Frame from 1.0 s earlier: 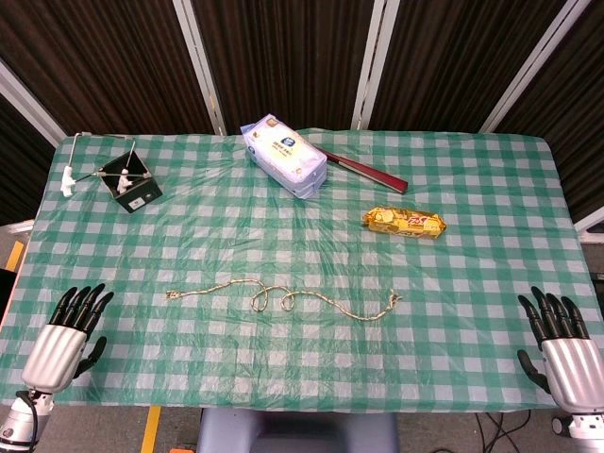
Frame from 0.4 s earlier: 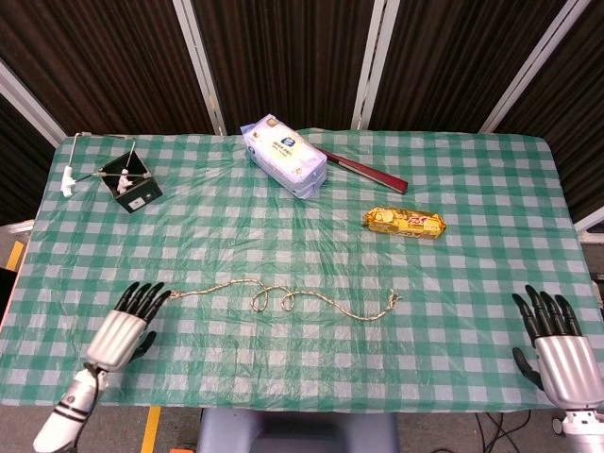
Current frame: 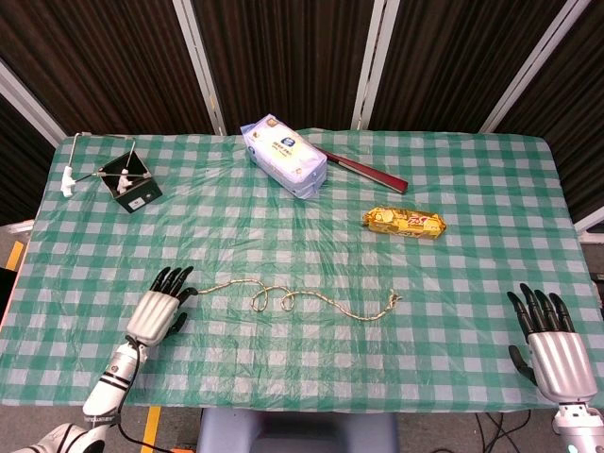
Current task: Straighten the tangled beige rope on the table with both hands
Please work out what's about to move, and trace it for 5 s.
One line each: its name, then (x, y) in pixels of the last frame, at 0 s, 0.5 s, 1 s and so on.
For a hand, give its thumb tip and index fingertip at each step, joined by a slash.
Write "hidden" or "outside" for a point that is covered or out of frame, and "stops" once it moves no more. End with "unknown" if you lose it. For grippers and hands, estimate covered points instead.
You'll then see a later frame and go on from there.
left robot hand: (185, 314)/(196, 293) (190, 301)/(198, 286) (187, 294)/(191, 289) (186, 295)/(190, 290) (183, 294)/(187, 289) (183, 295)/(186, 290) (183, 297)/(186, 292) (179, 295)/(183, 291) (179, 296)/(183, 291) (178, 296)/(182, 291) (168, 291)/(172, 285)
right robot hand: (512, 346)/(509, 293) (512, 346)/(510, 293) (513, 345)/(511, 292) (511, 346)/(508, 293) (503, 345)/(497, 292) (470, 333)/(460, 286) (417, 311)/(403, 285) (381, 304)/(374, 295) (379, 306)/(371, 299) (381, 305)/(375, 298) (406, 299)/(401, 290)

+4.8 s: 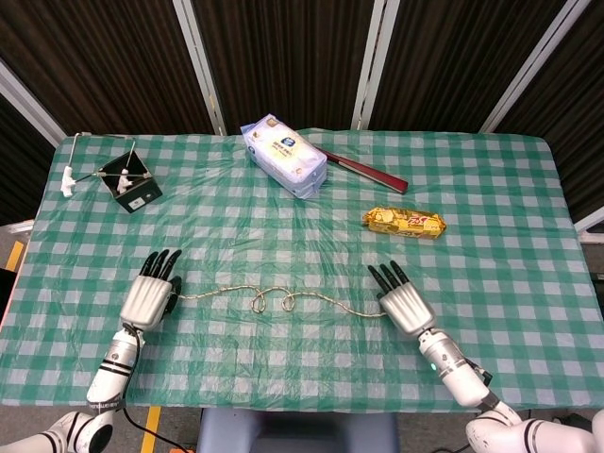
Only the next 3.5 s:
beige rope: (283, 299) (300, 297) (315, 293) (320, 293) (322, 297) stops
left robot hand: (176, 294)/(179, 289) (158, 286)/(161, 280) (147, 284)/(150, 278) (152, 285)/(155, 280) (158, 288)/(160, 283) (159, 294)/(167, 275) (146, 296)/(153, 256) (102, 336)/(103, 289)
right robot hand: (384, 304)/(378, 296) (440, 293)/(434, 280) (479, 292)/(477, 284) (487, 298)/(484, 289) (485, 305)/(482, 297) (482, 311)/(475, 287) (497, 313)/(490, 268) (530, 336)/(534, 283)

